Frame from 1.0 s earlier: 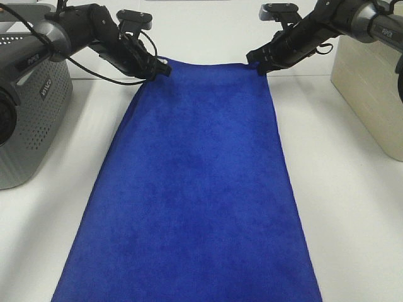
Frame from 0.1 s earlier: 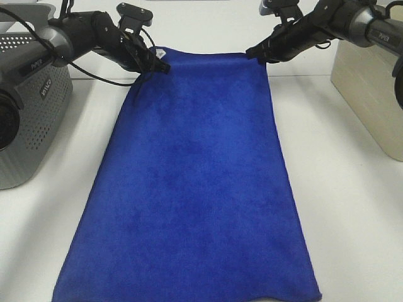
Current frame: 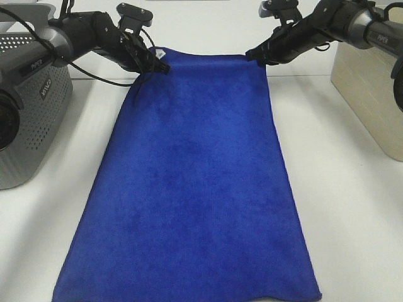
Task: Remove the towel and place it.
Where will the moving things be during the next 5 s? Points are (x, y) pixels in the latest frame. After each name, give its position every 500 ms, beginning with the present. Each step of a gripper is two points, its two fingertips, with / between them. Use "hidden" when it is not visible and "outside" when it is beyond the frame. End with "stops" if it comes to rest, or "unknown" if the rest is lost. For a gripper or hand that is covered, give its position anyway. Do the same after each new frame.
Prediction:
left gripper: (166, 73)/(169, 69) (163, 86)/(169, 82) (148, 80)/(164, 76) (112, 49)/(143, 52) (79, 11)/(116, 17) outside outside outside outside outside outside
right gripper: (246, 56)/(251, 60) (244, 66)/(250, 70) (242, 68)/(257, 71) (255, 38)/(285, 41) outside outside outside outside outside outside outside

